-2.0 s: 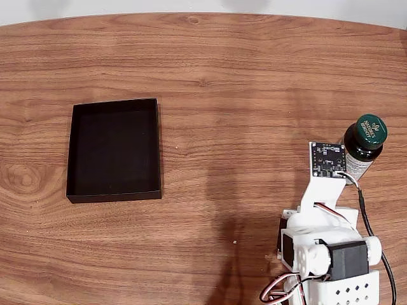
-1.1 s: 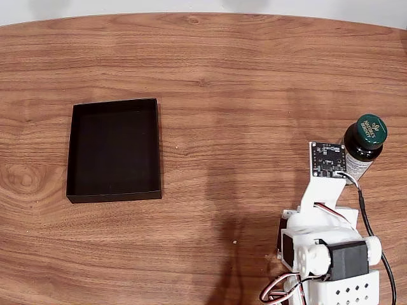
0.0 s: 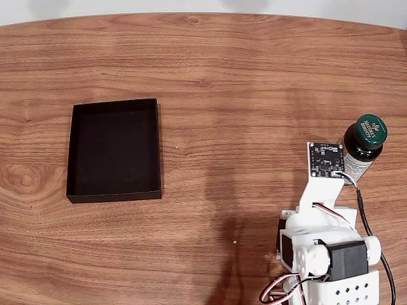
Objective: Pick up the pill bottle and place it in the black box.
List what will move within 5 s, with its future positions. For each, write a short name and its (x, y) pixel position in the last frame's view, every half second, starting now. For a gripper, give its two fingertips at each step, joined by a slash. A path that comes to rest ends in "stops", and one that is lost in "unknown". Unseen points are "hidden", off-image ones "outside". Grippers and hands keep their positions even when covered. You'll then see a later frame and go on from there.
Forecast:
gripper: (296, 148)/(296, 148) (311, 148)/(311, 148) (332, 143)/(332, 144) (349, 134)/(348, 145) (374, 125)/(369, 147) (392, 117)/(383, 144) outside/(398, 136) outside/(405, 129) outside outside outside/(401, 125)

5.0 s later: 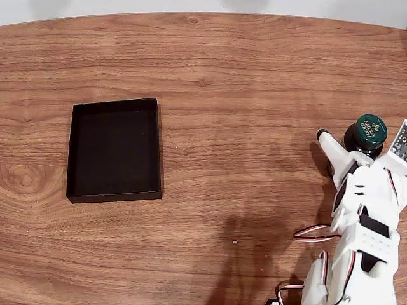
green pill bottle: (357, 151) (354, 149) (351, 141) (354, 118) (369, 93) (375, 90) stops
gripper: outside/(401, 125) (405, 91)/(393, 119) (403, 78)/(396, 105) (389, 61)/(387, 78) (381, 64)/(380, 76) (398, 47)/(394, 72) outside outside/(402, 40) outside/(398, 42) outside outside/(397, 48)

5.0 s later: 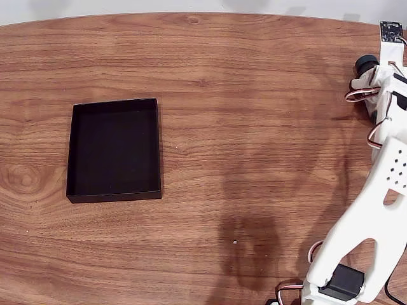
green pill bottle: (377, 91) (371, 93) (348, 101) (302, 85) (265, 73) (217, 78) (151, 95) (118, 86) (91, 104) (98, 108) (106, 113)
gripper: outside/(397, 48) (400, 30)/(388, 43) (382, 25)/(374, 43) outside/(338, 13) outside/(302, 5) (252, 19)/(254, 19) (198, 64)/(187, 54) (167, 59)/(151, 49) (129, 74)/(113, 69) (130, 80)/(117, 76) (137, 82)/(126, 79)

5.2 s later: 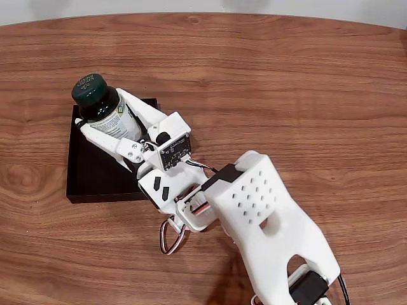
green pill bottle: (109, 114) (111, 118) (103, 117) (110, 122) (118, 128) stops
gripper: (137, 87)/(127, 84) (137, 89)/(127, 87) (133, 93)/(123, 89) (135, 97)/(126, 94) (152, 96)/(141, 93) (159, 97)/(148, 97) (169, 95)/(159, 96) (183, 80)/(173, 85) (211, 63)/(206, 76) (240, 58)/(237, 80) (270, 74)/(266, 98)

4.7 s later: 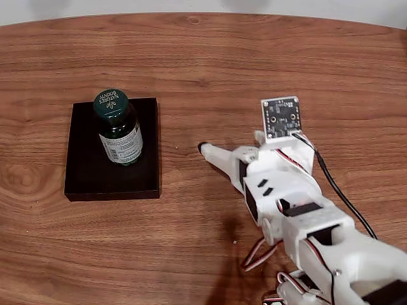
gripper: (252, 67)/(249, 90) (282, 78)/(277, 104) (299, 107)/(293, 131) (298, 137)/(296, 154) (303, 116)/(306, 131) (302, 120)/(311, 131) (309, 125)/(315, 132) (297, 138)/(299, 141) (288, 144)/(289, 148) (288, 147)/(288, 151) (290, 147)/(290, 151)

